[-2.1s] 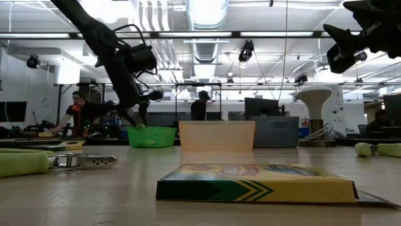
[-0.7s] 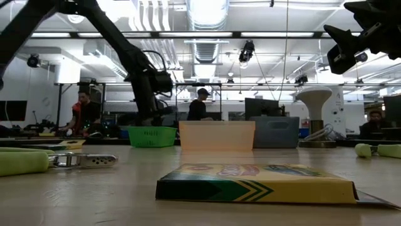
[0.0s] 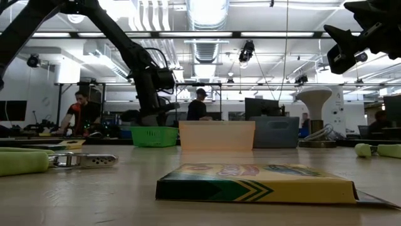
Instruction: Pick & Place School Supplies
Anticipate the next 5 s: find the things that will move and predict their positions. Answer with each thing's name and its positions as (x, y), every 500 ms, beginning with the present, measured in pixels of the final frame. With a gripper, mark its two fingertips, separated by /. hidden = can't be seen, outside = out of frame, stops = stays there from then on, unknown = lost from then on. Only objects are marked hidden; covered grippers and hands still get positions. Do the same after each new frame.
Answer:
robot's left gripper: (152, 137)/(162, 135) (159, 100)/(168, 97) (156, 51)/(165, 47) (154, 25)/(161, 16) (169, 4)/outside (163, 24)/(169, 8) (116, 76)/(119, 61) (108, 76)/(110, 62) (105, 78)/(107, 64) (111, 73)/(115, 59) (114, 70)/(117, 55)

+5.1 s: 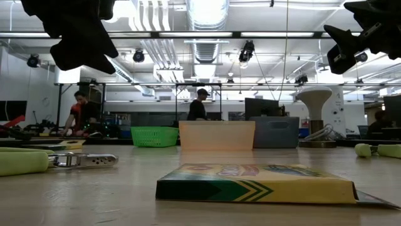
robot's left gripper: (115, 70)/(118, 54) (114, 70)/(118, 55) (114, 71)/(117, 56) (114, 71)/(117, 56) (114, 71)/(117, 57) (114, 72)/(117, 58) (112, 76)/(114, 62) (72, 105)/(72, 97) (37, 124)/(31, 112) (26, 138)/(15, 121) (20, 169)/(3, 162)

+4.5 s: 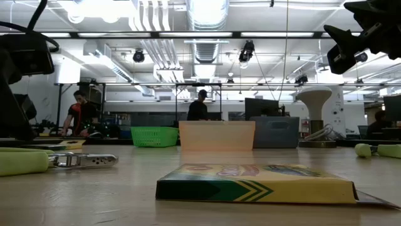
green-handled can opener: (48, 161) (48, 161) (45, 161) (47, 151) (47, 138) (69, 93) (122, 71) (165, 75) (194, 98) (206, 123) (207, 134)
robot's left gripper: (26, 138)/(15, 121) (20, 169)/(3, 162) (21, 184)/(7, 182) (14, 191)/(11, 190) (26, 154)/(25, 152) (67, 96)/(68, 93) (113, 74)/(116, 72) (158, 78)/(161, 77) (188, 99)/(191, 98) (193, 124)/(196, 124) (194, 137)/(197, 136)

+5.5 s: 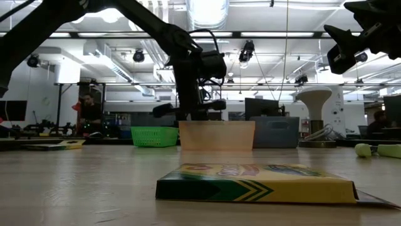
robot's left gripper: (194, 138)/(197, 138) (190, 142)/(197, 141) (195, 130)/(203, 129) (197, 88)/(204, 88) (199, 62)/(206, 61) (203, 24)/(209, 22) (148, 20)/(154, 14) outside outside outside outside

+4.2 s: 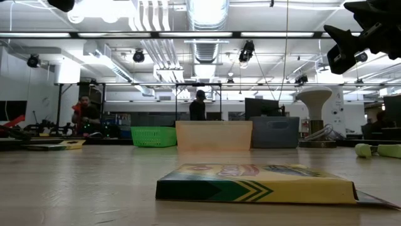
robot's right gripper: (343, 8)/(325, 27) (343, 8)/(325, 27) (343, 8)/(325, 27) (339, 10)/(322, 28) (316, 35)/(310, 51) (302, 45)/(309, 59) (313, 55)/(327, 64) (342, 88)/(365, 89) (350, 115)/(376, 115) (356, 138)/(383, 140) (357, 148)/(384, 151)

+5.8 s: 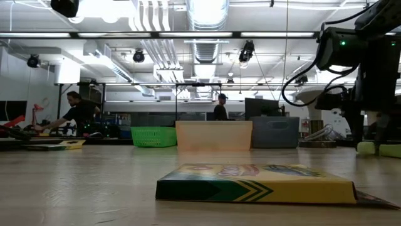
green-handled can opener: (380, 149) (373, 146) (330, 127) (279, 100) (243, 103) (224, 118) (224, 135) (224, 139) hidden hidden hidden
robot's right gripper: (359, 149)/(372, 151) (347, 142)/(358, 143) (315, 116)/(322, 118) (272, 78)/(277, 81) (237, 89)/(242, 92) (219, 106)/(224, 108) (217, 130)/(223, 132) (218, 131)/(225, 133) (212, 116)/(222, 120) (218, 45)/(225, 50) (269, 48)/(276, 52)

